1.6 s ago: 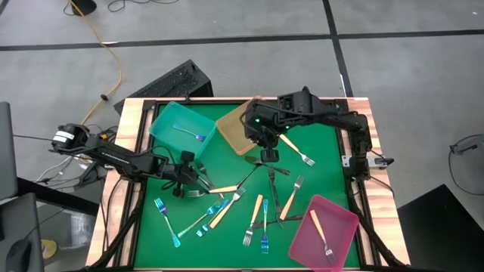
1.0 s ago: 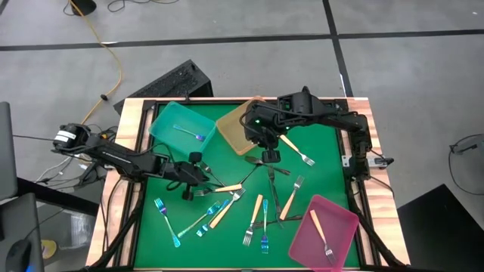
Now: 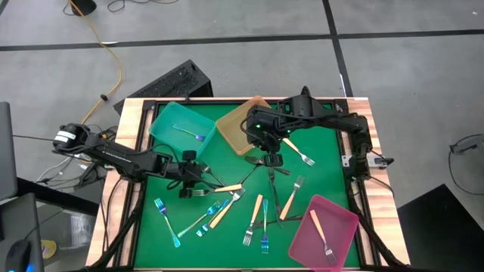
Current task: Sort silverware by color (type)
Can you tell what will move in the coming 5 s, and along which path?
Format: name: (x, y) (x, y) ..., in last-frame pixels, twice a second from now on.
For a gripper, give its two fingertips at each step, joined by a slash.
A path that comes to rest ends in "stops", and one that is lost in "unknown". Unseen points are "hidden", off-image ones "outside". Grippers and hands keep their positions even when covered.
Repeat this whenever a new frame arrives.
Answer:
black fork: (209, 182) (208, 180) (207, 179) (206, 177) (210, 172) (211, 158) (215, 158) (223, 157) (227, 155) (230, 153) (236, 147)
robot's left gripper: (202, 173)/(202, 180) (199, 176)/(199, 182) (200, 179)/(200, 181) (207, 175)/(207, 175) (209, 159)/(209, 159) (211, 155)/(211, 155) (218, 158)/(218, 158) (227, 156)/(227, 156) (231, 155)/(231, 155) (232, 156)/(232, 156) (229, 145)/(230, 149)
robot's right gripper: (259, 148)/(259, 145) (258, 147)/(258, 145) (258, 147)/(257, 144) (261, 151)/(261, 148) (286, 139)/(286, 136) (284, 152)/(284, 150) (249, 153)/(249, 149) (230, 161)/(231, 148) (229, 160)/(230, 149) (229, 154)/(230, 153) (232, 149)/(232, 149)

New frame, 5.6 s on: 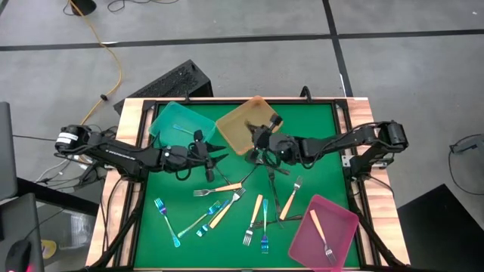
black fork: (253, 131) (252, 129) (246, 133) (247, 125) stops
robot's left gripper: (226, 148)/(227, 153) (223, 151)/(225, 157) (215, 144)/(217, 150) (213, 142)/(215, 148) (212, 143)/(215, 149) (212, 144)/(214, 149) (212, 144)/(214, 150) (212, 144)/(214, 150) (211, 144)/(212, 149) (204, 142)/(205, 148) (203, 143)/(204, 149)
robot's right gripper: (249, 122)/(250, 122) (245, 121)/(246, 121) (239, 120)/(239, 119) (244, 120)/(244, 120) (244, 121)/(244, 121) (243, 126)/(243, 124) (241, 131)/(242, 128) (242, 132)/(243, 127) (236, 130)/(237, 126) (248, 114)/(249, 108) (292, 122)/(293, 116)

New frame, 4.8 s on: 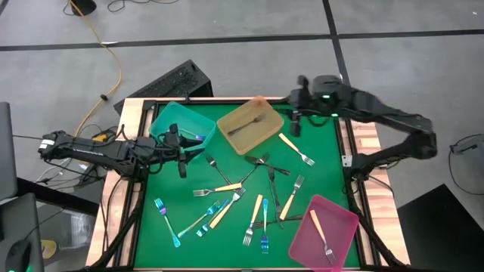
wooden-handled fork: (296, 150) (296, 150) (296, 150) (296, 150) (296, 150) (296, 149) (297, 149) (298, 148) (300, 154) (309, 181) (324, 212)
robot's right gripper: (277, 109)/(278, 103) (292, 153)/(292, 147) (288, 155)/(291, 151) (289, 156)/(294, 150) (291, 151)/(296, 144) (290, 152)/(295, 145) (293, 151)/(294, 149) (293, 149)/(294, 147) (293, 149)/(294, 147) (296, 171)/(298, 170) (320, 217)/(321, 216)

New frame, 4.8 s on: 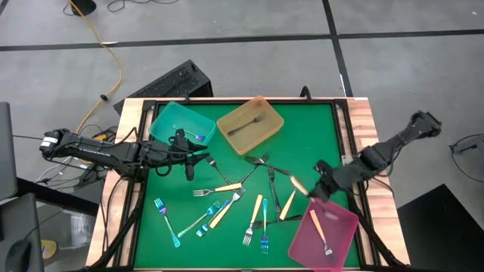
wooden-handled fork: (314, 198) (340, 233) (327, 226) stops
robot's right gripper: (308, 201)/(309, 200) (337, 233)/(339, 233) (326, 228)/(328, 228) (322, 225)/(325, 224) (323, 226)/(325, 225) (324, 227)/(328, 226) (323, 227)/(329, 225) (326, 225)/(332, 223) (318, 221)/(324, 218) (295, 206)/(300, 202) (269, 180)/(272, 174)

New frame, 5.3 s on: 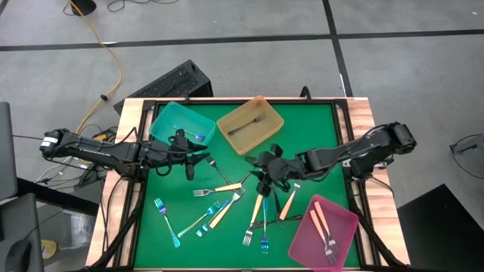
iridescent blue fork: (265, 227) (265, 227) (265, 227) (265, 227) (265, 227) (265, 227) (265, 227) (265, 227) (269, 224) (273, 223) (264, 201)
black fork: (278, 221) (278, 221) (278, 221) (278, 221) (278, 221) (278, 221) (278, 221) (278, 221) hidden (272, 203) (260, 186)
robot's right gripper: (249, 172)/(252, 166) (243, 182)/(245, 175) (242, 178)/(244, 170) (245, 169)/(247, 161) (260, 182)/(261, 174) (272, 202)/(275, 194) (274, 208)/(279, 201) (274, 210)/(279, 204) (278, 209)/(280, 206) (278, 206)/(279, 206) (267, 189)/(267, 189)

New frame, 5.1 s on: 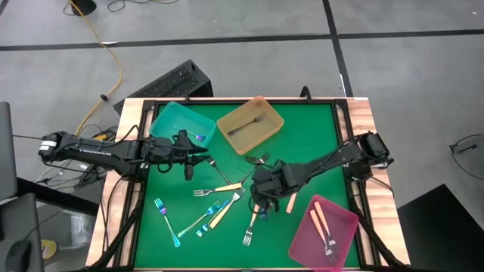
black fork: (257, 182) (250, 166) (243, 151) (231, 135) (201, 120) (185, 119) (189, 120) (188, 123) (188, 124) (189, 125) (191, 129)
robot's right gripper: (264, 184)/(264, 184) (255, 167)/(256, 167) (244, 155)/(244, 154) (219, 122)/(219, 122) (196, 119)/(196, 119) (189, 122)/(189, 122) (193, 121)/(193, 121) (193, 125)/(193, 125) stops

